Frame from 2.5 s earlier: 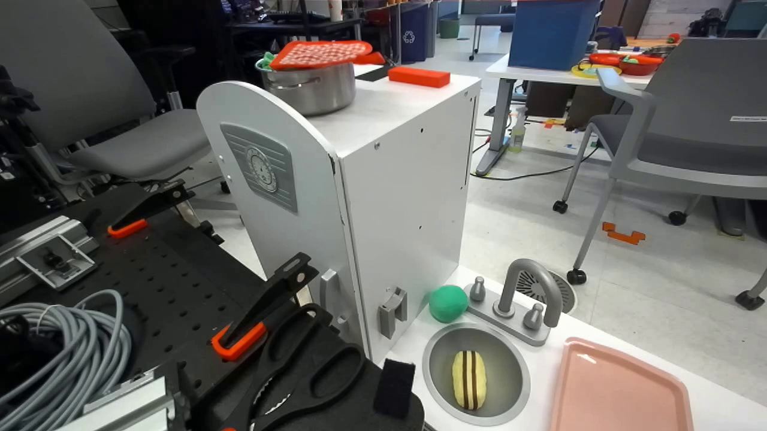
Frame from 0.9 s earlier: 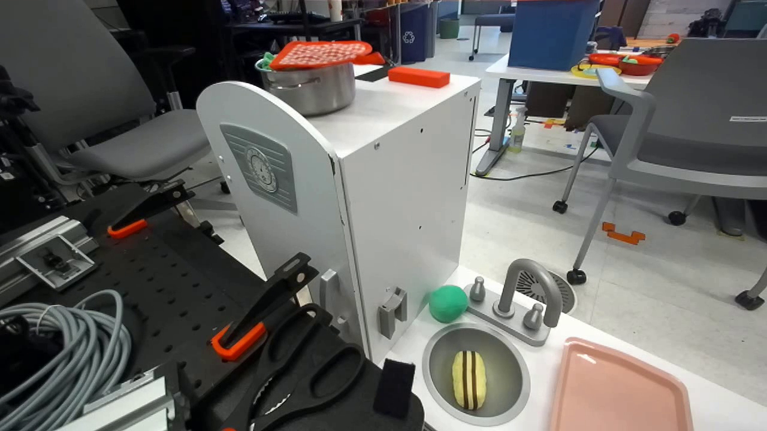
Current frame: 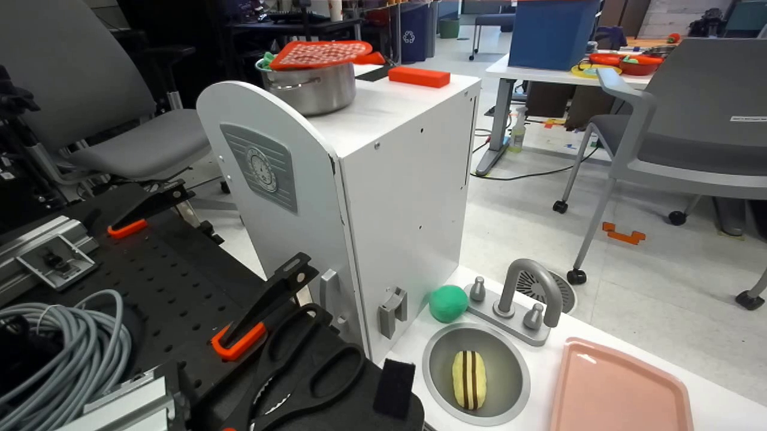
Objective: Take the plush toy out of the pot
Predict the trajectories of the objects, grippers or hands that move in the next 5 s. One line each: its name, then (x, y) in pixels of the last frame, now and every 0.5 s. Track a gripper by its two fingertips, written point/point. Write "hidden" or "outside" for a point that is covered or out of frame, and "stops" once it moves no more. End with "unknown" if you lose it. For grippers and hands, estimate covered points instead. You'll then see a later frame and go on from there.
orange checkered pot holder: (322, 54) (322, 54) (322, 54) (323, 54) (325, 53) (332, 52) (341, 48) (349, 42) (359, 48) (362, 51) (378, 69)
robot gripper: outside (256, 24)/(334, 18) (259, 41)/(334, 34) (262, 58)/(333, 50) (268, 64)/(324, 58) (278, 68)/(309, 65) (285, 69)/(301, 68) (274, 70)/(319, 65) (263, 71)/(331, 61) (260, 71)/(334, 59) (255, 44)/(328, 32)

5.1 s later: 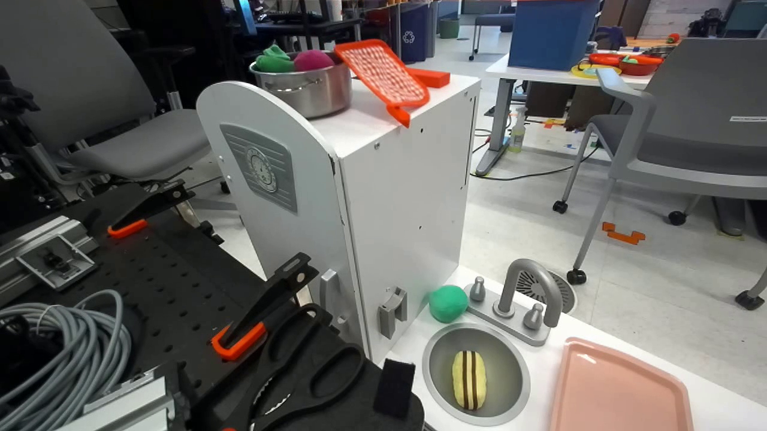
orange checkered pot holder: (383, 75) (388, 79) (388, 79) (388, 79) (388, 80) (386, 90) (388, 107) stops
robot gripper: (253, 35)/(326, 23) (247, 21)/(323, 10) (247, 29)/(324, 19) (263, 48)/(341, 41) (266, 57)/(342, 50) (266, 61)/(339, 52) (263, 61)/(336, 51) (260, 59)/(333, 49) (266, 62)/(324, 54) (260, 59)/(324, 52) (252, 50)/(327, 44)

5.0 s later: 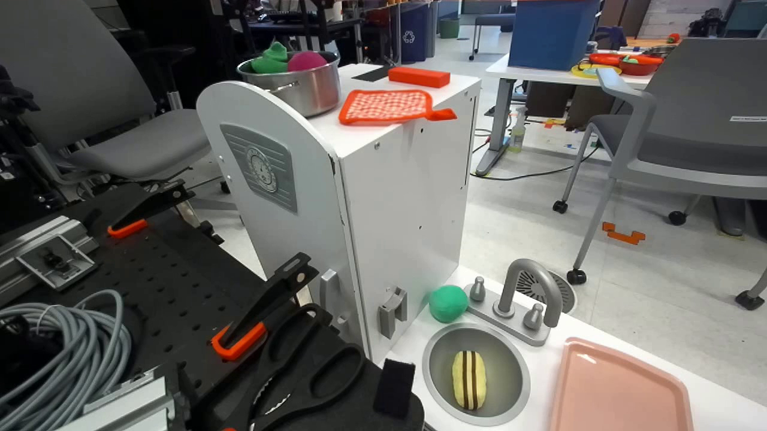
robot gripper: (252, 50)/(327, 44) (244, 42)/(320, 36) (239, 46)/(317, 41) (234, 54)/(314, 51) (233, 56)/(312, 52) (234, 57)/(313, 53) (241, 63)/(320, 58) (256, 60)/(331, 53) (259, 61)/(332, 53) (257, 61)/(330, 53) (251, 60)/(325, 53)

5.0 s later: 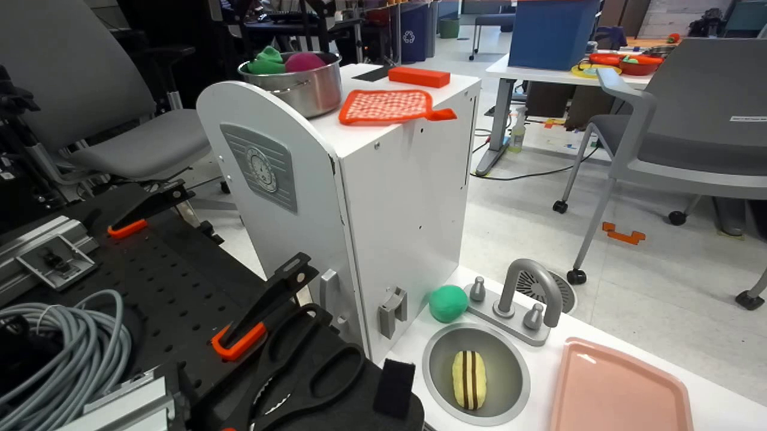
robot gripper: (251, 60)/(325, 53) (242, 58)/(318, 50) (233, 58)/(311, 55) (235, 57)/(313, 53) (241, 62)/(318, 58) (253, 66)/(316, 61) (252, 66)/(318, 60) (247, 66)/(322, 61) stops

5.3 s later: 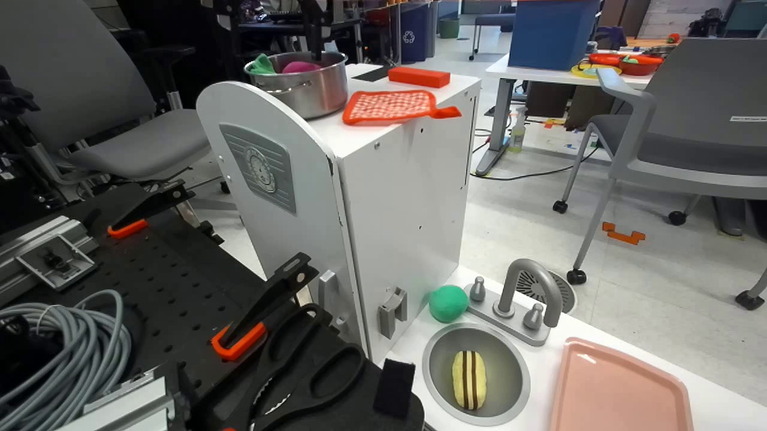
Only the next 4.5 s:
robot gripper: (241, 65)/(318, 60) (245, 62)/(321, 57) (251, 64)/(326, 59) (252, 68)/(327, 63) (255, 71)/(324, 66) (267, 73)/(314, 69) (281, 75)/(302, 73) (289, 75)/(295, 75) (290, 71)/(296, 71) (288, 57)/(295, 57)

